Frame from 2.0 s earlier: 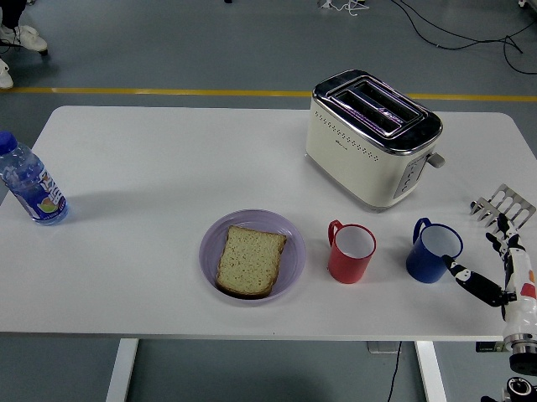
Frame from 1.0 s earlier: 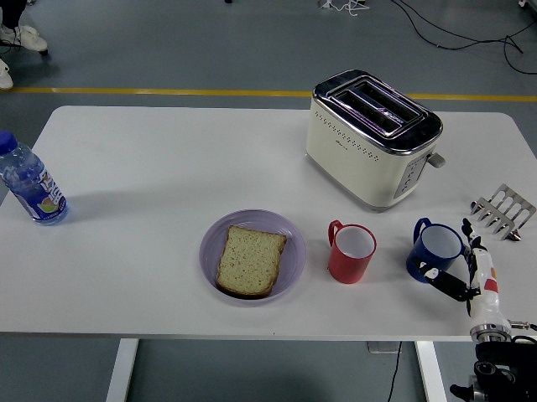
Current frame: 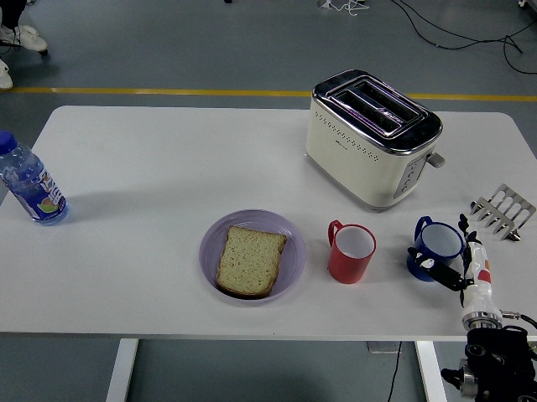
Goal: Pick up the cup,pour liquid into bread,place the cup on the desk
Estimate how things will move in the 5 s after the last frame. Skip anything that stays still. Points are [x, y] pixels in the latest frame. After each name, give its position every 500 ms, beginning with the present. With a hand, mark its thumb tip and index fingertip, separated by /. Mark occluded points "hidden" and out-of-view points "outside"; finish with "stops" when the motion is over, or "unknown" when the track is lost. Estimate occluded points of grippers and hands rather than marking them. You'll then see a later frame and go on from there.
blue mug: [435, 250] [440, 247] [443, 246] [445, 244] [457, 235] [479, 195] [460, 157] [401, 142] [346, 145] [304, 165] [285, 187]
five-fingered robot hand: [410, 250]/[462, 216] [415, 247]/[465, 217] [420, 249]/[458, 224] [422, 246]/[459, 222] [434, 236]/[471, 212] [450, 202]/[495, 175] [431, 167]/[474, 132] [378, 159]/[405, 115] [331, 172]/[335, 122] [299, 193]/[290, 141] [287, 211]/[262, 167]

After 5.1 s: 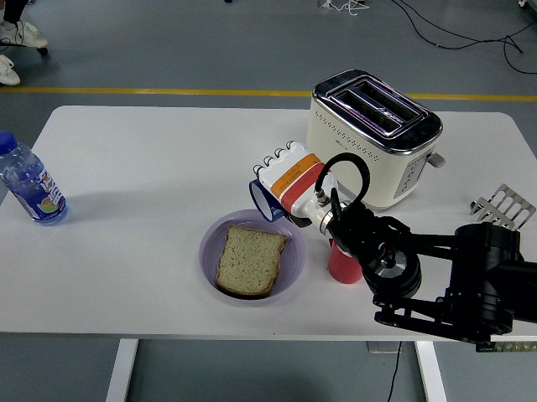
blue mug: [282, 192] [282, 188] [282, 187] [280, 179] [279, 161] [288, 143] [353, 126] [412, 146] [459, 168] [465, 194] [451, 219]
five-fingered robot hand: [285, 214]/[257, 172] [284, 210]/[254, 170] [283, 209]/[254, 169] [279, 204]/[257, 159] [272, 191]/[264, 138] [270, 164]/[290, 111] [330, 139]/[368, 91] [388, 156]/[429, 116] [432, 177]/[479, 143] [439, 204]/[486, 171] [428, 228]/[471, 197]

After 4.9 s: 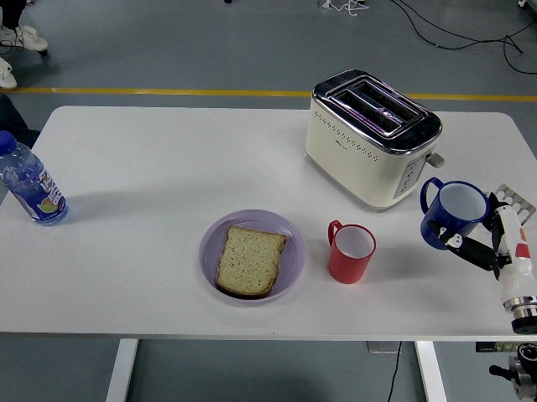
blue mug: [453, 214] [442, 236] [442, 248] stops
five-fingered robot hand: [430, 224]/[473, 193] [420, 245]/[460, 214] [419, 256]/[457, 225] [420, 258]/[457, 227] [419, 259]/[454, 229] [420, 260]/[455, 227] [421, 260]/[453, 219] [420, 258]/[455, 214] [420, 258]/[460, 212] [420, 259]/[459, 210] [421, 247]/[463, 195]

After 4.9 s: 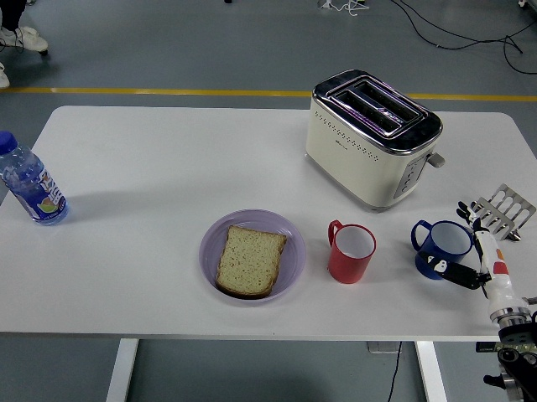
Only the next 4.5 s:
five-fingered robot hand: [420, 254]/[461, 203] [424, 218]/[472, 159] [463, 169]/[527, 111] outside [528, 168]/[535, 158] [511, 183]/[524, 173] [514, 183]/[527, 174] [518, 184]/[532, 175] [520, 189]/[534, 180] [522, 193]/[535, 185]

